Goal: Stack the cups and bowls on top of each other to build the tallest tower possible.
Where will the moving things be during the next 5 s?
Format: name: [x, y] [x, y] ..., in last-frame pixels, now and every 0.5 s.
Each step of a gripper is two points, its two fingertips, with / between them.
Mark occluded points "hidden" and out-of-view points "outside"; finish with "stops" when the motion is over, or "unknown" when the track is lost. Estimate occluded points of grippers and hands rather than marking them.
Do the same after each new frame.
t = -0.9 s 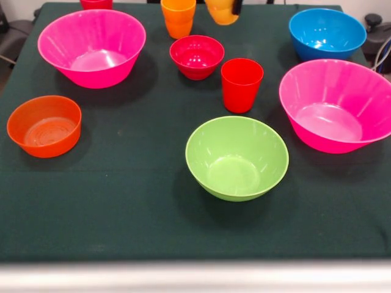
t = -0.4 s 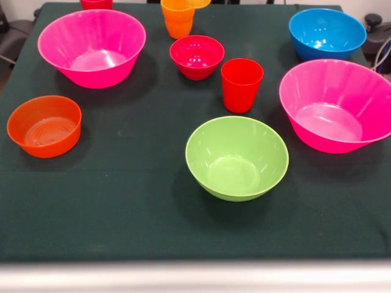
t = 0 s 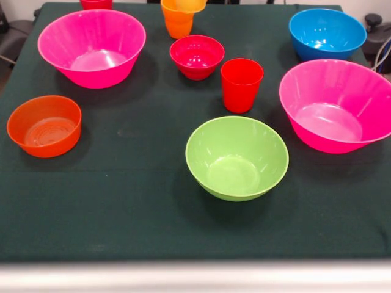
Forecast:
yellow cup: [190, 0] [176, 2] [145, 31] [132, 60] [150, 82] [175, 90] [196, 93] [217, 104] [227, 117] [226, 128] [228, 132]
green bowl: [237, 159] [237, 159] [237, 159] [237, 159] [237, 159] [237, 159] [237, 158] [234, 154] [232, 154] stops
gripper: outside [186, 12]/[186, 12] [151, 46]/[151, 46] [149, 85]/[149, 85] [168, 107]/[168, 107] [193, 111]/[193, 111] [216, 114]/[216, 114] [233, 124]/[233, 124] [243, 139]/[243, 139] [240, 149]/[240, 149] [244, 151]/[244, 151]

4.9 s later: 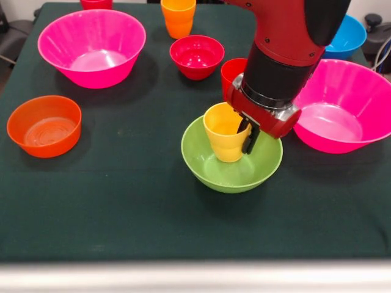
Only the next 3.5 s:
yellow cup: [227, 132] [229, 132] [231, 132] [228, 134] [220, 137] [219, 144] [223, 148] [223, 148]
gripper: [242, 151]/[242, 151] [245, 151]/[245, 151] [246, 152]/[246, 152] [245, 154]/[245, 154] [235, 156]/[235, 156] [235, 163]/[216, 147] [237, 162]/[217, 145] [242, 147]/[220, 130]

